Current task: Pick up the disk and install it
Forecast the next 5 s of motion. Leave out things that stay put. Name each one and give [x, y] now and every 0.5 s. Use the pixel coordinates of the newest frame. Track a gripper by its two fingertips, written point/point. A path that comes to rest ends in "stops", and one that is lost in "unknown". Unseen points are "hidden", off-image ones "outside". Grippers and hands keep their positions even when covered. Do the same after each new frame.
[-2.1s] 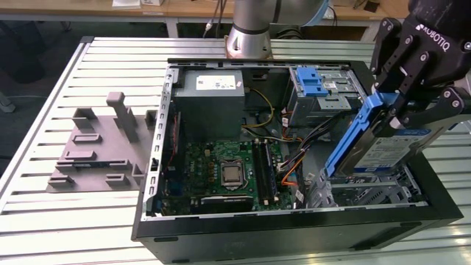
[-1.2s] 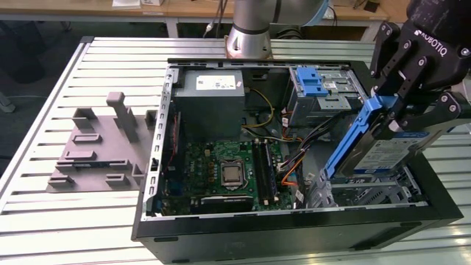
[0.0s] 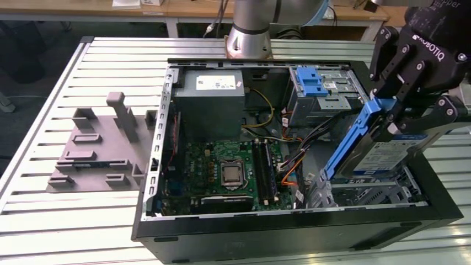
hard disk in blue caddy: [386, 142] [385, 143] [384, 144] [383, 146] [382, 147] [380, 149] [379, 151] [378, 152] [376, 155] stops
gripper: [371, 120]/[380, 137] [370, 121]/[379, 138] [369, 123]/[378, 140] [368, 124]/[376, 141] [366, 126]/[375, 143] [365, 128]/[374, 145] [364, 130]/[372, 147] [362, 132]/[370, 149] [361, 134]/[369, 151] stops

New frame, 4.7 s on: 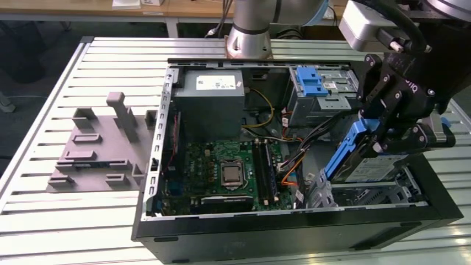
hard disk in blue caddy: [375, 156] [375, 156] [374, 156] [373, 157] [372, 158] [372, 159] [371, 160] [370, 161] [369, 162] stops
gripper: [359, 136]/[367, 153] [359, 136]/[367, 153] [359, 137]/[367, 153] [358, 138]/[366, 154] [357, 139]/[365, 155] [357, 140]/[364, 156] [356, 141]/[363, 157] [355, 142]/[363, 158] stops

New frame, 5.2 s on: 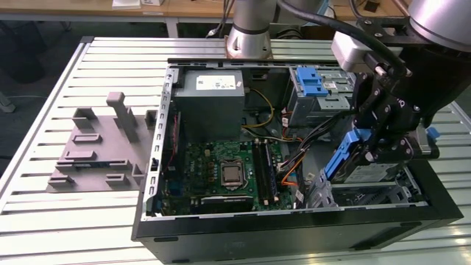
hard disk in blue caddy: [367, 164] [366, 165] [366, 166] [365, 167] [364, 168] [363, 169] [362, 170] [361, 171] [360, 172] stops
gripper: [353, 144]/[360, 161] [352, 146]/[359, 162] [352, 147]/[358, 163] [351, 148]/[357, 164] [350, 149]/[356, 165] [349, 150]/[355, 166] [348, 152]/[354, 168] [347, 153]/[353, 169] [346, 154]/[352, 170] stops

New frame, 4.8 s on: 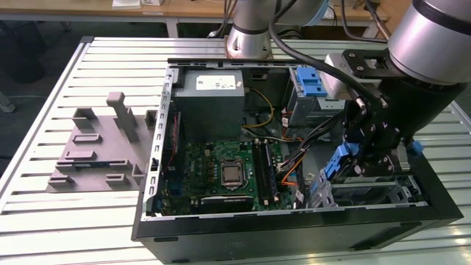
hard disk in blue caddy: [358, 174] [357, 176] [357, 176] [357, 176] [356, 177] [355, 178] [354, 180] [349, 186] [344, 193] stops
gripper: [345, 156]/[351, 172] [344, 158]/[350, 173] [343, 158]/[349, 174] [343, 158]/[349, 174] [342, 159]/[348, 175] [342, 160]/[348, 176] [341, 161]/[347, 176] [341, 161]/[347, 177] [341, 159]/[348, 178] [341, 162]/[347, 176] [343, 167]/[345, 171]

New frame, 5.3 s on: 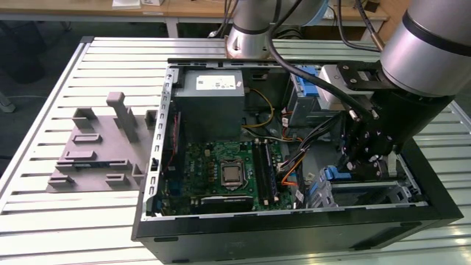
gripper: [344, 169]/[344, 169] [344, 169]/[344, 169] [344, 169]/[344, 169] [344, 169]/[344, 169] [351, 168]/[351, 169] [361, 168]/[361, 168] [370, 167]/[370, 168] [373, 167]/[373, 167] [374, 165]/[374, 165] [375, 161]/[376, 162] [378, 159]/[378, 159]

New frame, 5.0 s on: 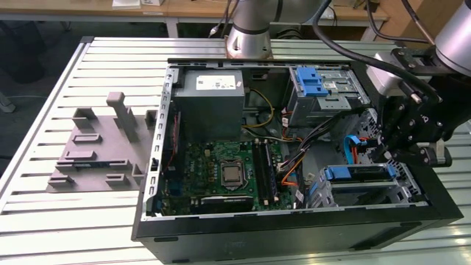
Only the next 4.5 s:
gripper: [378, 159]/[378, 159] [380, 156]/[380, 156] [379, 150]/[379, 150] [380, 146]/[381, 146] [383, 143]/[383, 143] [382, 142]/[382, 142] [380, 141]/[381, 141] [380, 140]/[380, 141] [379, 139]/[380, 140] [376, 137]/[378, 140]

